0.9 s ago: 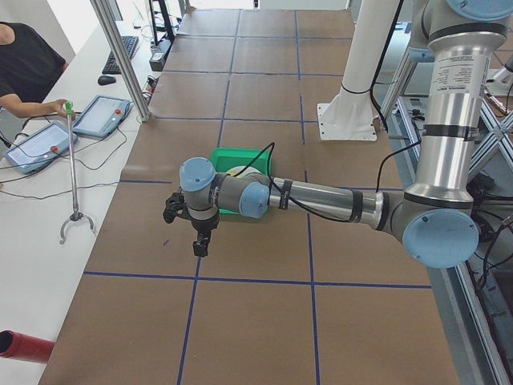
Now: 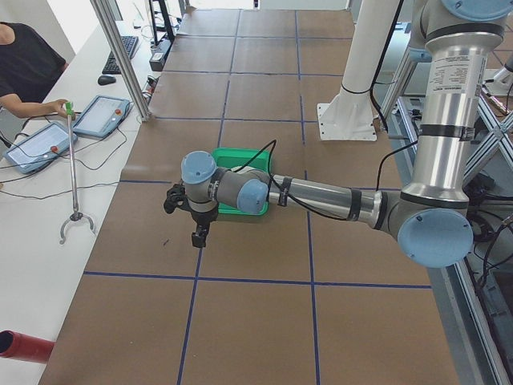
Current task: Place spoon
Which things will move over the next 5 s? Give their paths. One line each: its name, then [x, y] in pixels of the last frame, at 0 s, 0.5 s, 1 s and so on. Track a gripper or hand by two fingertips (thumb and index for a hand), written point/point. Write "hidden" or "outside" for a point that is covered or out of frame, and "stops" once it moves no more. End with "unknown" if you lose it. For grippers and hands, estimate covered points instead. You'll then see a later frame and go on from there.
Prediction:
yellow plastic spoon: hidden hidden hidden [244, 180] [244, 180] [244, 180] [244, 180] [244, 180] [244, 180] [244, 173] [243, 164]
robot gripper: [196, 245]/[202, 246] [206, 224]/[211, 225] [216, 202]/[221, 204] [225, 182]/[230, 185] [228, 183]/[233, 186] [231, 183]/[236, 186] [233, 183]/[239, 187] [234, 182]/[240, 186] [236, 181]/[243, 183] [237, 173]/[243, 175] [238, 164]/[242, 166]
human hand: [67, 103]/[71, 116] [68, 103]/[71, 116] [68, 103]/[72, 116] [69, 103]/[73, 115] [69, 103]/[73, 115] [70, 103]/[74, 115] [70, 103]/[74, 115] [70, 103]/[74, 115] [70, 103]/[74, 115] [44, 77]/[47, 81] [15, 49]/[17, 41]

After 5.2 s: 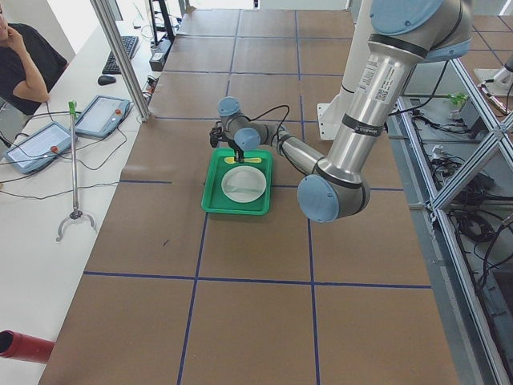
robot gripper: [238, 160]/[242, 163] [237, 163]/[241, 165] [235, 165]/[240, 166] [217, 187]/[223, 189] [191, 219]/[198, 220] [179, 246]/[187, 248] [192, 267]/[199, 268] [204, 285]/[211, 287] stops
human hand: [2, 37]/[4, 25] [2, 38]/[3, 26] [1, 40]/[2, 27] [1, 40]/[2, 27] [1, 40]/[2, 28] [1, 40]/[2, 28] [1, 40]/[2, 28] [2, 41]/[4, 29] [32, 71]/[34, 68] [61, 100]/[63, 106] [64, 103]/[66, 112]

